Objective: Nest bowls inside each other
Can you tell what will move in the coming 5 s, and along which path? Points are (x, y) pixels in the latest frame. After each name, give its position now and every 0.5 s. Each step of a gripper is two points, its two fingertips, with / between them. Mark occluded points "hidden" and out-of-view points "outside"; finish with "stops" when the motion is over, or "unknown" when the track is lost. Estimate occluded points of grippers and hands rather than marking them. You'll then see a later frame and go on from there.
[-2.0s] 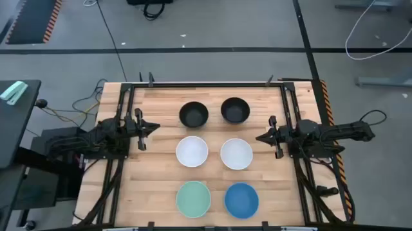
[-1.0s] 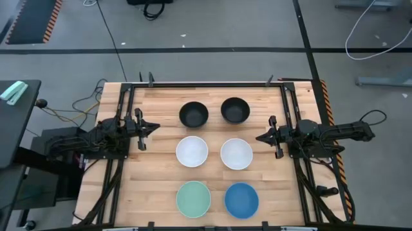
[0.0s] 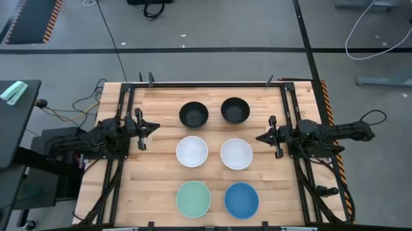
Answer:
robot's right gripper: (255, 139)/(255, 138) (255, 139)/(255, 138) (257, 133)/(257, 132) (257, 131)/(257, 130) (249, 143)/(250, 140) (248, 150)/(250, 147) (248, 149)/(250, 146) (253, 147)/(255, 144) (253, 148)/(255, 145) (251, 147)/(251, 147) (243, 141)/(243, 140)

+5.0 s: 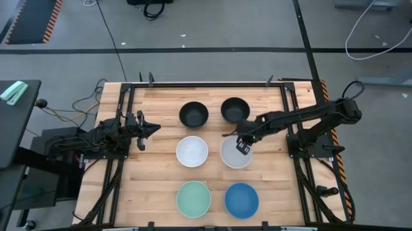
white bowl: (236, 152) (230, 120) (233, 112) (231, 111) (233, 112) (232, 116) (229, 119) stops
black bowl: (236, 110) (236, 110) hidden hidden (232, 114) (231, 117) (229, 120) stops
robot's right gripper: (243, 141)/(243, 140) (239, 111)/(239, 111) (243, 106)/(243, 106) (239, 103)/(239, 103) (244, 106)/(244, 106) (241, 110)/(242, 109) (238, 113)/(240, 111) (237, 113)/(240, 111) (240, 107)/(241, 106) (241, 113)/(242, 113) (241, 113)/(241, 113)

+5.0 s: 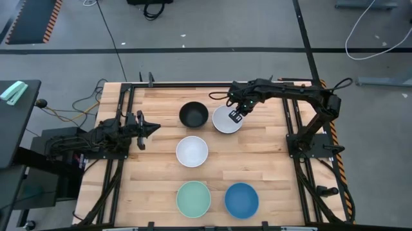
black bowl: (194, 115) (194, 115) (194, 115) (194, 115) (194, 115) (194, 115) (194, 115) (194, 115) (194, 115) (197, 113) (206, 105)
robot's left gripper: (161, 126)/(161, 126) (164, 131)/(164, 132) (170, 118)/(170, 119) (181, 109)/(181, 109) (183, 108)/(185, 109) (185, 108)/(188, 110) (180, 105)/(183, 106) (180, 107)/(183, 108) (181, 110)/(184, 111) (190, 105)/(191, 105) (197, 98)/(197, 98)
robot's right gripper: (241, 113)/(241, 113) (240, 113)/(240, 112) (241, 114)/(243, 112) (241, 118)/(242, 116) (240, 136)/(241, 133) (239, 141)/(240, 138) (240, 147)/(240, 144) (245, 171)/(244, 168) (247, 174)/(247, 170) stops

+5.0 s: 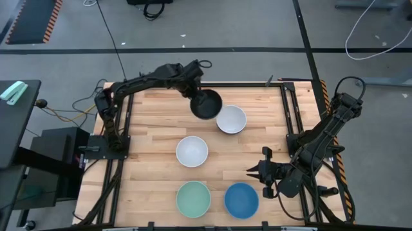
white bowl: (231, 119) (231, 119) (231, 119) (231, 119) (231, 119) (230, 119) (225, 120) (214, 123) stops
black bowl: (206, 105) (216, 112) (220, 117) (224, 117) (223, 117) (223, 118) (221, 118) (216, 119) (214, 119) stops
robot's left gripper: (197, 98)/(197, 98) (208, 103)/(208, 103) (212, 108)/(213, 108) (216, 106)/(217, 106) (216, 105)/(216, 106) (215, 107)/(215, 107) (213, 107)/(214, 108) (208, 108)/(208, 109) (205, 109)/(205, 109) stops
robot's right gripper: (247, 174)/(247, 171) (247, 174)/(247, 171) (246, 151)/(246, 151) (256, 130)/(256, 130) (258, 124)/(258, 124) (248, 120)/(248, 120) (238, 121)/(238, 121) (229, 121)/(229, 121) (238, 119)/(238, 119) (243, 121)/(243, 121) (243, 122)/(243, 122)

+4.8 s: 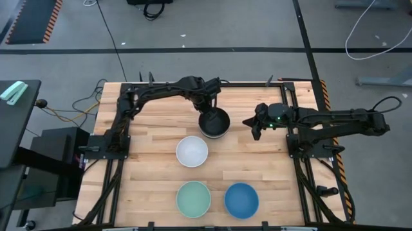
robot's left gripper: (206, 112)/(206, 112) (208, 110)/(209, 111) (210, 109)/(212, 111) (196, 116)/(198, 118) (194, 136)/(196, 138) (194, 141)/(194, 144) (190, 126)/(191, 128) (187, 114)/(188, 115) (184, 108)/(186, 109) (180, 105)/(181, 106) (170, 117)/(171, 118)
robot's right gripper: (243, 122)/(243, 122) (243, 122)/(243, 122) (243, 123)/(244, 122) (244, 130)/(245, 129) (245, 139)/(246, 137) (247, 144)/(247, 143) (252, 159)/(252, 158) (254, 170)/(254, 169) (253, 184)/(253, 183) (256, 184)/(257, 182) (256, 187)/(257, 184)

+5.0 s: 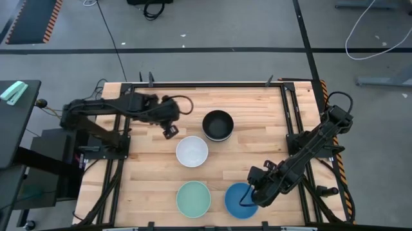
blue bowl: (241, 200) (241, 200) (241, 201) (242, 200) (241, 198) (238, 187) (228, 160) (219, 133) (217, 125) (216, 120) (218, 123)
robot's left gripper: (170, 117)/(171, 118) (164, 126)/(165, 127) (164, 128)/(164, 129) (165, 128)/(165, 129) stops
robot's right gripper: (256, 187)/(257, 184) (253, 189)/(254, 185) (252, 192)/(253, 188) (249, 189)/(250, 185) (246, 183)/(246, 182) (242, 174)/(242, 173) (235, 148)/(235, 148) (223, 117)/(224, 117) (221, 109)/(221, 109) (225, 110)/(226, 110) (226, 113)/(226, 113)

